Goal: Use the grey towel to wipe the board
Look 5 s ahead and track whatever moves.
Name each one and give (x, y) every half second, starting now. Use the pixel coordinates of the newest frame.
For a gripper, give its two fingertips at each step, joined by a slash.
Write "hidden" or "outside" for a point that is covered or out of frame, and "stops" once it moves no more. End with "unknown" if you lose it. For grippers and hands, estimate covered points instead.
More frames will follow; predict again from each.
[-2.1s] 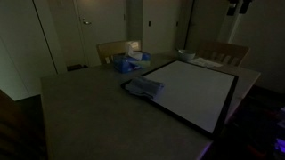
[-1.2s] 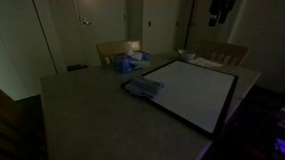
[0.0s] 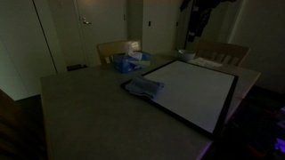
gripper: (196, 36)/(190, 41) (181, 49)/(176, 56) (167, 58)/(163, 64) (163, 61)/(158, 67) (160, 72)/(157, 80) (156, 79)/(150, 87) (150, 83)/(144, 92) (145, 85)/(142, 88) (144, 86)/(143, 87) (144, 86)/(143, 87) (148, 86)/(147, 86)

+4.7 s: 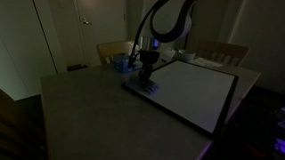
grey towel: (142, 85) (149, 84) (152, 84) (152, 82) (156, 77) (161, 74) (165, 72) (170, 70) (172, 69) (174, 69) (177, 67)
gripper: (145, 86)/(144, 87) (153, 85)/(152, 86) (154, 86)/(153, 86) (154, 84)/(154, 85) (158, 78)/(158, 79) (162, 76)/(162, 77) (164, 75)/(163, 76) (171, 72)/(170, 72) (175, 70)/(174, 71) (175, 70)/(175, 71) (179, 69)/(179, 70)

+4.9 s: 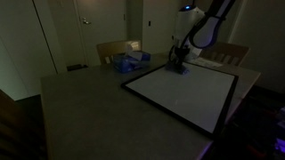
grey towel: (177, 68) (177, 67) (177, 66) (179, 65) (182, 63) (185, 62) (189, 62) (192, 63) (198, 65) (203, 67) (203, 68)
gripper: (179, 69)/(178, 70) (179, 69)/(178, 69) (179, 68)/(179, 69) (182, 68)/(181, 68) (184, 65)/(183, 66) (186, 64)/(186, 65) (191, 65)/(191, 65) (194, 65)/(193, 65) (199, 66)/(199, 67) (205, 68)/(204, 69) (204, 69)/(203, 70)

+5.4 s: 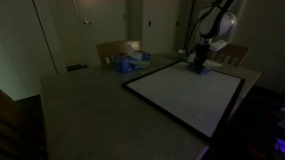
grey towel: (198, 68) (195, 68) (192, 70) (189, 72) (187, 73) (184, 74) (178, 78) (172, 82) (170, 83) (166, 86) (160, 91)
gripper: (199, 70)/(199, 70) (198, 70)/(198, 70) (192, 70)/(191, 71) (190, 74)/(189, 74) (188, 75)/(187, 75) (186, 75)/(186, 76) (179, 79)/(178, 79) (173, 84)/(173, 85) (171, 85)/(171, 85) (169, 88)/(169, 88) (161, 93)/(161, 94)

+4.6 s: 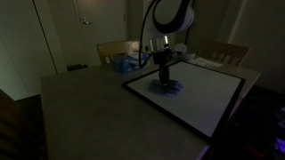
grey towel: (165, 87) (158, 92) (156, 94) (154, 96) (160, 101) (167, 106) (172, 109) (173, 109) (177, 104) (179, 100) (180, 98)
gripper: (167, 89)/(167, 90) (160, 94)/(160, 95) (159, 95)/(159, 96) (157, 98)/(157, 99) (158, 102)/(158, 103) (167, 104)/(167, 105) (174, 111)/(174, 112) (175, 111)/(174, 112) (179, 107)/(179, 108) (181, 101)/(181, 102) (181, 99)/(181, 101)

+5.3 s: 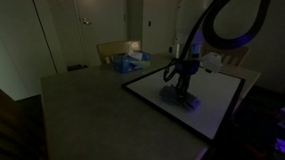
grey towel: (180, 98) (188, 94) (197, 88) (202, 86) (203, 85) (209, 82) (212, 80) (213, 79) (218, 76) (219, 75) (224, 74)
gripper: (181, 99)/(181, 101) (188, 96)/(187, 97) (198, 90)/(197, 91) (203, 87)/(202, 88) (203, 87)/(202, 87) (211, 83)/(210, 84) (214, 81)/(213, 82) (214, 80)/(213, 81) (220, 77)/(219, 78) (219, 76)/(219, 77) (226, 75)/(225, 75)

